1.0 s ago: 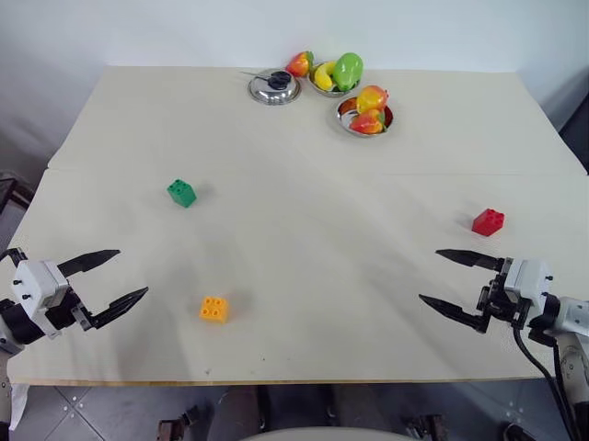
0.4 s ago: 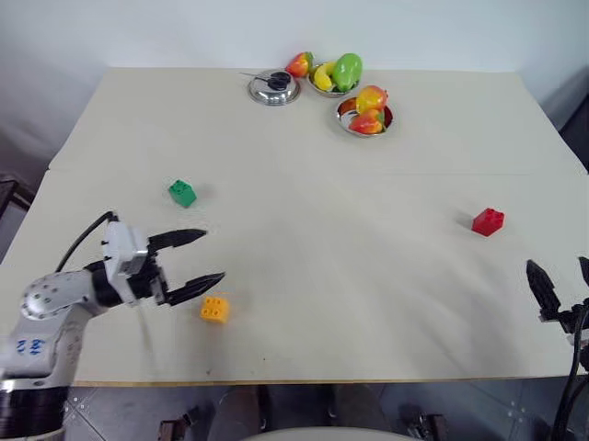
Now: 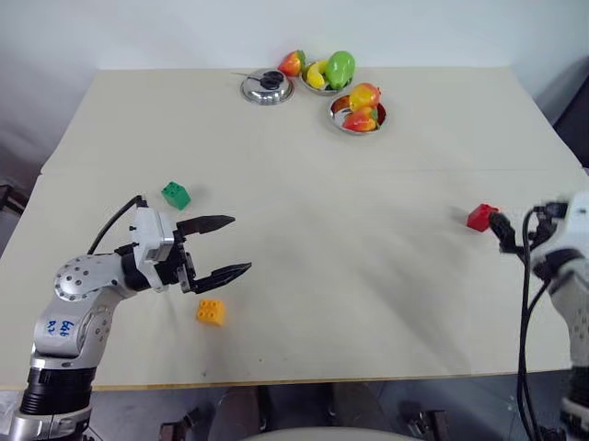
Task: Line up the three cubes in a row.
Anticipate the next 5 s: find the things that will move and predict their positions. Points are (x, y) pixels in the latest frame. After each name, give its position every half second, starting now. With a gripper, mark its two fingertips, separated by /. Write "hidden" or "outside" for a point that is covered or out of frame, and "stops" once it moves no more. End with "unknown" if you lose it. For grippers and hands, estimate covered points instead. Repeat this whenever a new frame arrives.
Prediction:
red cube block: (482, 218) (491, 221) (457, 234) (399, 253) (388, 257) (390, 259) (393, 259) (395, 260) (397, 260) stops
green cube block: (176, 196) (181, 193) (185, 191) (187, 190) (189, 190) (192, 189) (194, 189) (195, 188) (277, 218) (328, 251) (339, 258)
orange cube block: (211, 312) (215, 312) (218, 310) (220, 310) (221, 309) (223, 307) (225, 307) (226, 307) (229, 306) (231, 302) (233, 302)
left gripper: (236, 219)/(252, 264) (240, 226)/(256, 272) (240, 231)/(254, 277) (239, 234)/(251, 281) (175, 243)/(199, 277) (72, 257)/(114, 270) (119, 227)/(151, 238) (175, 193)/(197, 204) (276, 213)/(282, 230) (330, 243)/(327, 264) (340, 247)/(337, 270)
right gripper: (532, 209)/(491, 213) (506, 216)/(475, 218) (460, 230)/(441, 237) (387, 247)/(386, 265) (379, 234)/(378, 264) (392, 207)/(383, 255) (403, 215)/(390, 263) (414, 226)/(397, 273) (460, 239)/(436, 283) (481, 246)/(455, 288) (481, 249)/(454, 292)

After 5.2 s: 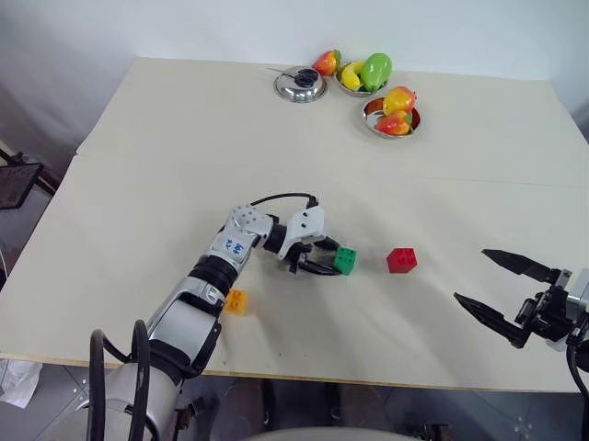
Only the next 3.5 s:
orange cube block: (234, 301) (227, 304) (225, 307) (231, 305) (232, 306) (245, 290) (274, 271) (303, 252)
left gripper: (344, 249)/(341, 272) (278, 232)/(276, 272) (177, 259)/(187, 302) (168, 300)/(182, 339) (210, 297)/(217, 326) (246, 279)/(250, 302) (275, 261)/(276, 284) (305, 243)/(303, 266)
right gripper: (481, 251)/(454, 293) (452, 245)/(434, 293) (404, 256)/(403, 311) (398, 274)/(402, 330) (426, 287)/(425, 340) (447, 293)/(441, 344) (453, 293)/(443, 343) (459, 293)/(446, 342)

